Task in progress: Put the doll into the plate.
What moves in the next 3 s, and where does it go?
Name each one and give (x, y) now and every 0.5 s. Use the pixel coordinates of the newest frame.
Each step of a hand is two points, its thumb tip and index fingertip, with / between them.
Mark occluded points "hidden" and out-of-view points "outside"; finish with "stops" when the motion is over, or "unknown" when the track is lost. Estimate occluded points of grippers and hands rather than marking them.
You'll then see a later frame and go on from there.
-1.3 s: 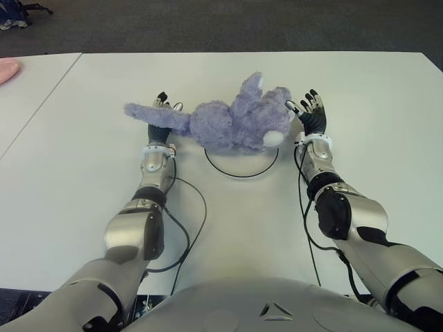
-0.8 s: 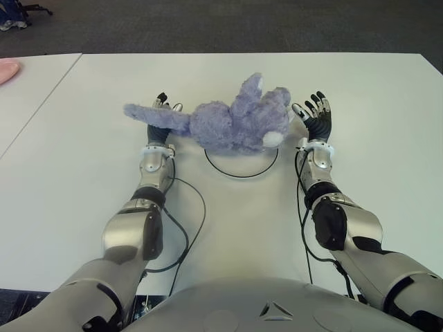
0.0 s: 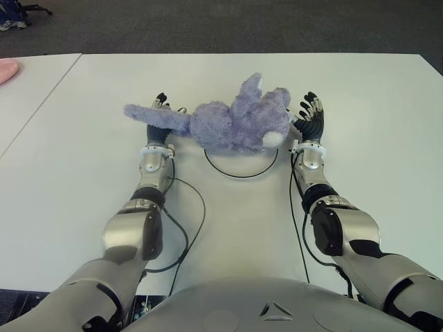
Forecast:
right robot hand: (287, 111)/(309, 93) (286, 114)/(306, 95) (285, 118)/(303, 96) (284, 121)/(301, 96) stops

